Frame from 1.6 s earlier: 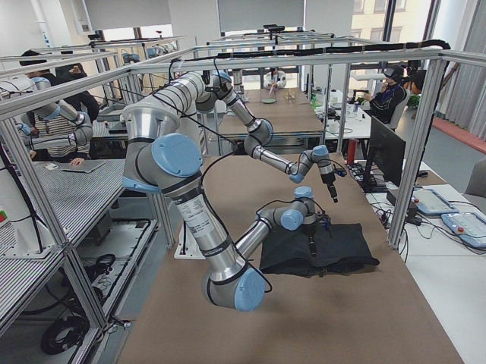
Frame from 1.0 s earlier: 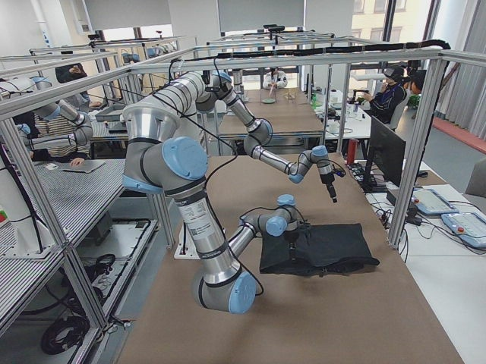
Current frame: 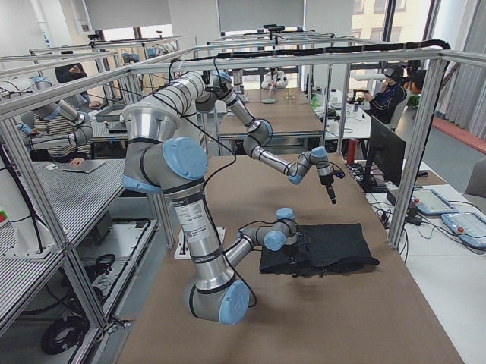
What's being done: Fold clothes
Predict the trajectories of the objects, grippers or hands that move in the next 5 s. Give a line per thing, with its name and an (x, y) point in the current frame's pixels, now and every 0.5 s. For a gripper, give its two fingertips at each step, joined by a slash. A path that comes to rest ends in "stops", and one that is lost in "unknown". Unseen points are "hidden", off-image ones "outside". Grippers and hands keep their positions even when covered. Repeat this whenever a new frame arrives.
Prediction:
left gripper: (295, 277)/(295, 275) (304, 270)/(304, 269) (315, 265)/(315, 263) (336, 265)/(336, 264) (352, 270)/(352, 268) (361, 280)/(361, 279) (365, 286)/(364, 284) (354, 275)/(353, 273) (326, 270)/(327, 266) (296, 264)/(298, 259) (273, 257)/(277, 251)
right gripper: (333, 204)/(336, 203) (333, 204)/(336, 203) (333, 204)/(336, 203) (333, 204)/(336, 203) (333, 204)/(335, 203) (332, 204)/(335, 203) (331, 203)/(333, 203) (327, 201)/(330, 201) (310, 203)/(314, 202) (288, 206)/(295, 205) (267, 213)/(275, 212)

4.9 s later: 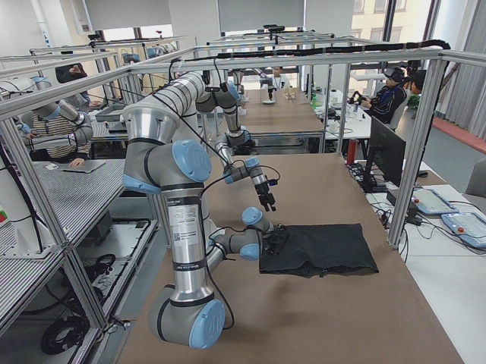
left gripper: (273, 256)/(278, 251) (270, 258)/(276, 253) (268, 260)/(273, 255) (265, 261)/(271, 256) (265, 261)/(271, 256) (265, 262)/(272, 257) (265, 267)/(271, 263) (266, 273)/(270, 270) (266, 273)/(270, 271) (267, 270)/(270, 268) (268, 266)/(270, 265)
right gripper: (267, 212)/(275, 211) (266, 217)/(273, 216) (265, 223)/(271, 221) (264, 228)/(270, 226) (264, 229)/(269, 228) (264, 228)/(267, 227) stops

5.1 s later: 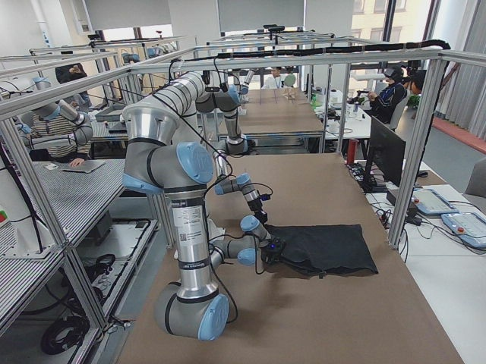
black garment: (320, 249) (309, 249) (299, 249) (296, 249) (294, 250) (297, 252) (301, 253) (305, 255) (309, 256) stops
left gripper: (268, 265)/(270, 264) (258, 258)/(260, 256) (248, 250)/(250, 248) (256, 246)/(257, 244) (267, 242)/(268, 241) (282, 246)/(284, 244) (298, 251)/(301, 249) (312, 255)/(316, 252) (306, 252)/(313, 248) (307, 255)/(313, 252) (315, 267)/(319, 264)
right gripper: (264, 226)/(266, 225) (259, 216)/(261, 216) (254, 207)/(256, 206) (266, 199)/(268, 199) (280, 192)/(282, 192) (295, 200)/(298, 199) (309, 209)/(313, 208) (322, 216)/(328, 216) (318, 208)/(326, 210) (317, 206)/(325, 209) (317, 202)/(325, 205)

